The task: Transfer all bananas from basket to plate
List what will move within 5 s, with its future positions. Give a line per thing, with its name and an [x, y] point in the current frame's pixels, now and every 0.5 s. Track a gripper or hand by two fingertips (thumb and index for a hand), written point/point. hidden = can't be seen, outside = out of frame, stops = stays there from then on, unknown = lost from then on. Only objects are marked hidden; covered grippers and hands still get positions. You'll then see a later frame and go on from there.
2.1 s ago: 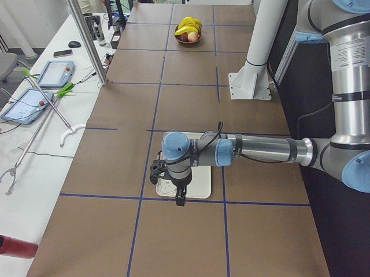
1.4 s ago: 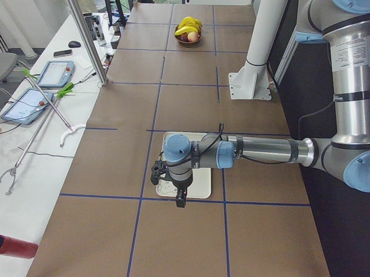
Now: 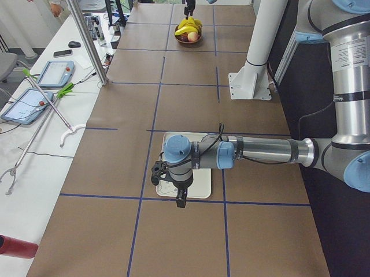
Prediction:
yellow banana: [186, 21] [186, 21] [186, 21] [185, 20] [182, 18] [179, 18] [175, 18] [172, 20] [169, 25] [166, 30] [168, 40]
human hand on the left: [58, 13]/[56, 17] [50, 19]/[47, 23] outside outside [27, 23]/[29, 26] [20, 24]/[22, 27] [13, 25]/[15, 29] [9, 26]/[10, 29] outside outside outside
human hand on the right: outside outside outside [57, 10]/[60, 13] [51, 11]/[55, 14] [45, 20]/[48, 23] [39, 29]/[42, 32] [34, 35]/[37, 39] [32, 36]/[36, 40] stops
robot's left gripper: [183, 203]/[187, 183] [183, 203]/[187, 183] [184, 204]/[187, 183] [184, 204]/[187, 184] [183, 204]/[187, 183] [177, 199]/[182, 179] [149, 178]/[155, 159] [150, 154]/[153, 136] [160, 126]/[161, 109] [171, 100]/[165, 85] [177, 82]/[169, 70]
robot's right gripper: [186, 19]/[190, 16] [190, 20]/[193, 17] [190, 22]/[193, 19] [190, 23]/[191, 21] [187, 19]/[188, 17] [183, 15]/[184, 13] [182, 16]/[182, 15] [178, 22]/[177, 21] [175, 28]/[173, 27] [174, 32]/[173, 32] [177, 40]/[176, 40]

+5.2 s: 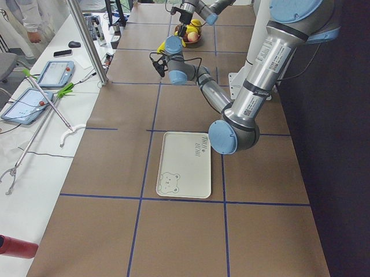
yellow banana: [169, 44] [170, 48] [171, 53] [172, 57] [172, 57] [172, 58] [172, 61] [172, 65] [172, 91] [173, 118] [174, 145]
human hand on the right: [30, 39]/[34, 42] [34, 39]/[38, 42] [39, 39]/[42, 42] [42, 39]/[46, 42] [42, 39]/[46, 42] [42, 39]/[45, 42] [41, 39]/[44, 43] [40, 40]/[43, 44] [34, 37]/[38, 41] [28, 35]/[32, 39] [21, 32]/[25, 36]
robot's left gripper: [176, 77]/[168, 65] [173, 66]/[164, 55] [173, 64]/[163, 53] [173, 65]/[163, 55] [173, 63]/[164, 54] [171, 60]/[167, 56] [170, 61]/[167, 57] [170, 66]/[166, 62] [166, 90]/[163, 86] [167, 123]/[164, 118] [170, 153]/[167, 147]
robot's right gripper: [178, 43]/[177, 43] [181, 53]/[179, 53] [183, 57]/[181, 58] [183, 57]/[182, 58] [183, 57]/[182, 57] [184, 57]/[182, 57] [185, 55]/[182, 56] [184, 50]/[182, 50] [177, 39]/[177, 39] [175, 33]/[175, 31] [175, 29]/[174, 26]

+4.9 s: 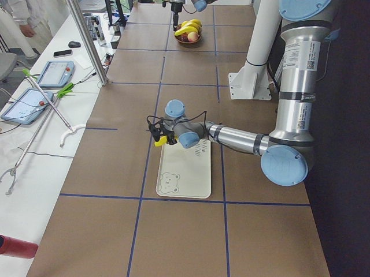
yellow banana: [173, 139] [179, 166] [182, 181] [182, 185] stops
human hand on the right: [24, 33]/[28, 37] [13, 28]/[17, 31] [6, 26]/[10, 30] [4, 27]/[8, 31] outside outside outside outside outside outside outside
robot's left gripper: [169, 146]/[166, 141] [176, 174]/[174, 169] [176, 187]/[174, 181] [174, 185]/[168, 169] [167, 165]/[163, 148] stops
robot's right gripper: [175, 30]/[174, 27] [176, 26]/[174, 22] [178, 25]/[176, 20] [182, 24]/[179, 19] [189, 20]/[186, 14] [195, 20]/[192, 15] [197, 22]/[194, 18] [197, 24]/[194, 19] [196, 24]/[193, 20] stops

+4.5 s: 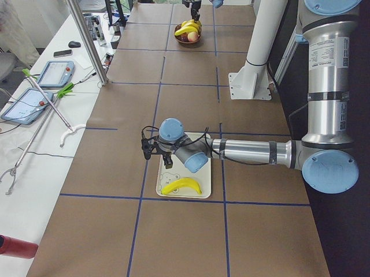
yellow banana: [193, 23] [190, 21] [187, 20] [180, 16] [176, 25] [172, 36] [172, 44] [174, 51] [176, 54] [177, 57] [179, 59]
robot's left gripper: [166, 164]/[162, 147] [166, 163]/[162, 146] [167, 163]/[163, 146] [166, 161]/[162, 144] [159, 143]/[157, 126] [159, 114]/[156, 97] [167, 89]/[160, 74] [171, 73]/[161, 61] [173, 67]/[163, 55] [176, 66]/[167, 55] [176, 66]/[167, 55]
robot's right gripper: [195, 24]/[193, 22] [194, 24]/[193, 22] [191, 18]/[190, 16] [185, 15]/[184, 13] [178, 23]/[177, 22] [175, 36]/[173, 35] [176, 45]/[175, 45] [178, 52]/[177, 52] [180, 57]/[179, 58] [183, 60]/[182, 60] [184, 61]/[183, 62]

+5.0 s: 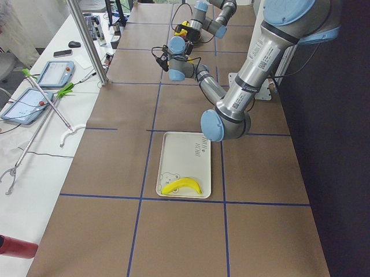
yellow banana: [179, 59] [179, 59] [179, 59] [178, 69] [176, 87] [173, 106] [173, 127] [176, 151] [178, 175] stops
robot's left gripper: [176, 66]/[167, 55] [177, 67]/[167, 57] [173, 66]/[170, 62] [172, 67]/[169, 63] [170, 76]/[167, 73] [165, 103]/[163, 98] [169, 142]/[167, 138] [171, 174]/[169, 169] [170, 182]/[166, 174] [172, 177]/[165, 162] [166, 156]/[160, 140]
robot's right gripper: [184, 61]/[183, 62] [186, 61]/[184, 62] [186, 62]/[185, 62] [186, 58]/[184, 58] [183, 50]/[181, 50] [177, 45]/[177, 42] [176, 41]/[175, 36] [177, 35]/[175, 29] [177, 34]/[175, 28] [178, 33]/[175, 27] [186, 25]/[182, 19]

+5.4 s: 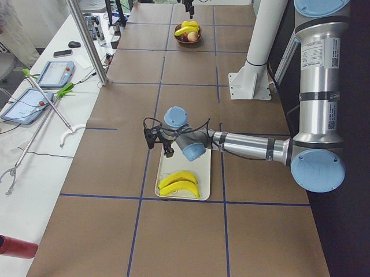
yellow banana: [191, 25] [191, 25] [191, 25] [191, 25] [191, 25] [191, 25] [190, 25] [189, 24] [187, 24] [182, 27] [176, 31]
human hand on the right: outside outside outside outside outside outside [1, 30]/[3, 33] [3, 32]/[6, 36] [5, 34]/[9, 38] [20, 28]/[24, 32] [36, 21]/[40, 25]
robot's left gripper: [166, 154]/[160, 137] [166, 153]/[161, 137] [166, 153]/[161, 137] [166, 153]/[161, 137] [167, 153]/[162, 137] [167, 153]/[162, 137] [167, 153]/[162, 137] [167, 153]/[162, 137] [167, 153]/[162, 137] [167, 151]/[162, 135] [168, 135]/[162, 120]
robot's right gripper: [192, 18]/[188, 12] [192, 19]/[190, 12] [192, 21]/[192, 15] [192, 23]/[193, 17] [193, 25]/[193, 19] [192, 26]/[192, 20] [192, 26]/[192, 20] [192, 25]/[192, 21] [191, 23]/[190, 19] [183, 17]/[183, 13] [179, 25]/[179, 21]

